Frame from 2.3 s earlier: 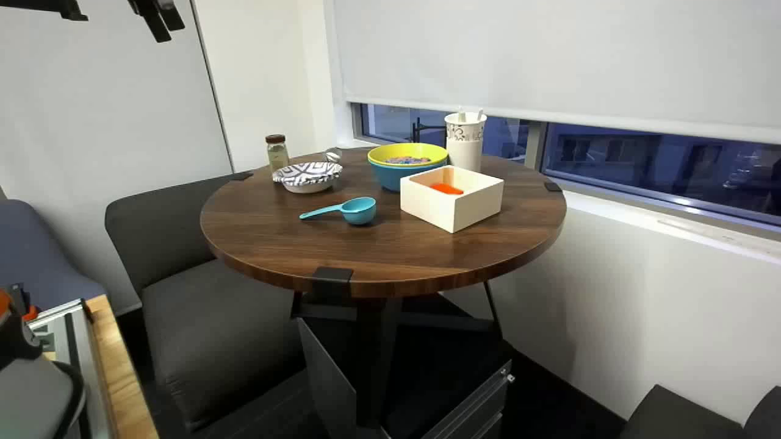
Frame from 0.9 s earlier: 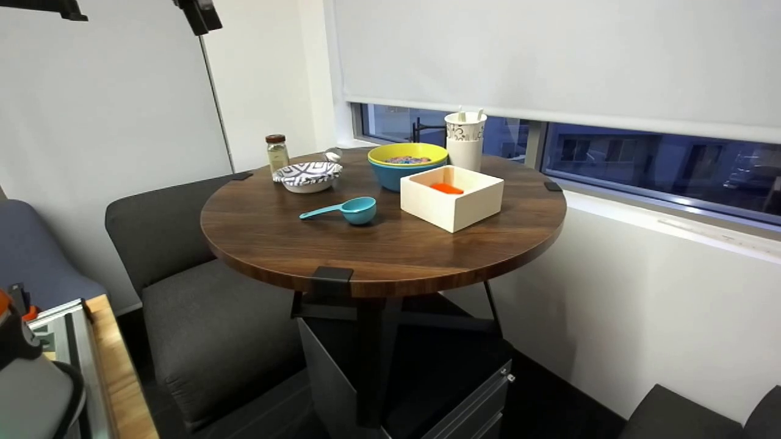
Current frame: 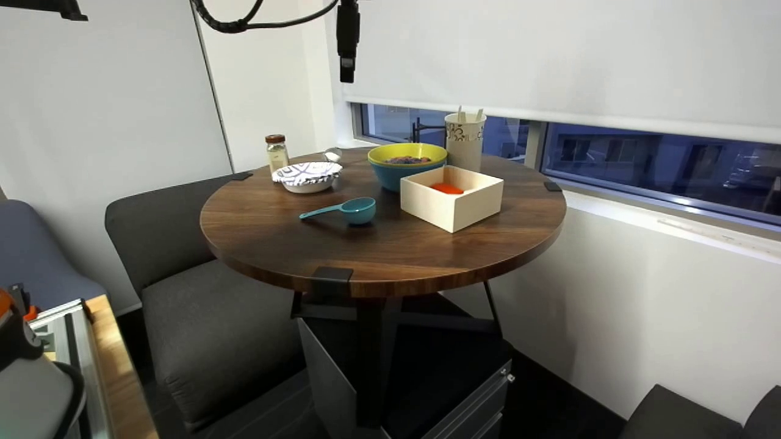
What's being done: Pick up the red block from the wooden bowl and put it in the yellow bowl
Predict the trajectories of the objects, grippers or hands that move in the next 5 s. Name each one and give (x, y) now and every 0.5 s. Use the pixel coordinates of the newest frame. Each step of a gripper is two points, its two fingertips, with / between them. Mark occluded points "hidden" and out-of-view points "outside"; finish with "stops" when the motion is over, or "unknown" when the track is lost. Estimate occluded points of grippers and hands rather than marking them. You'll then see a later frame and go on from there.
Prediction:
gripper: (346, 83)/(348, 72) (370, 94)/(378, 79) (376, 94)/(390, 80) (400, 134)/(425, 124) (429, 157)/(458, 146) (437, 175)/(467, 164) (435, 186)/(461, 177) (430, 191)/(454, 182) (434, 196)/(457, 188) (443, 196)/(457, 191) (448, 184)/(459, 179)

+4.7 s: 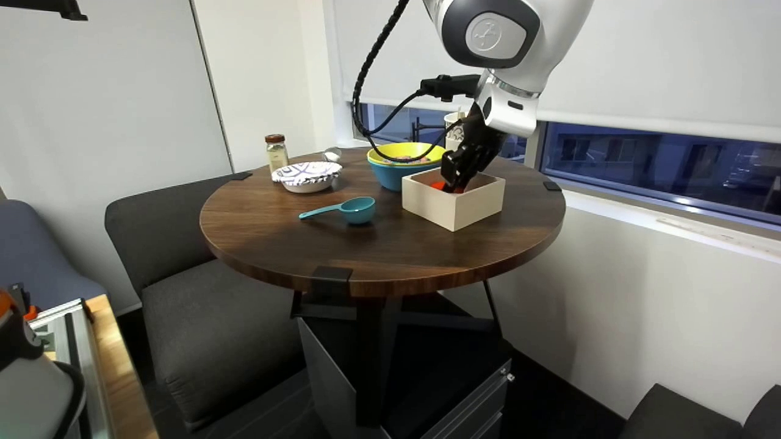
red block: (448, 191) (457, 172) (433, 147) (407, 122) (405, 127) (405, 135) (408, 146) (414, 152) stops
gripper: (445, 194)/(456, 190) (455, 170)/(465, 166) (451, 125)/(458, 121) (405, 116)/(409, 111) (410, 115)/(413, 110) (404, 129)/(406, 125) (407, 144)/(407, 140) (414, 146)/(414, 143) (411, 147)/(410, 144) stops

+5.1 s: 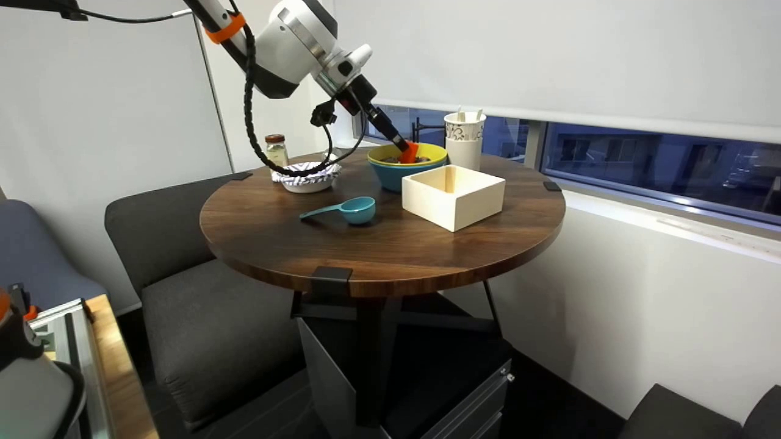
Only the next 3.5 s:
gripper: (406, 149)/(405, 147) (409, 149)/(407, 148) (409, 150)/(408, 149) (410, 150)/(408, 149) (409, 152)/(407, 150) (403, 153)/(399, 149) (403, 122)/(396, 121) (398, 75)/(388, 79)

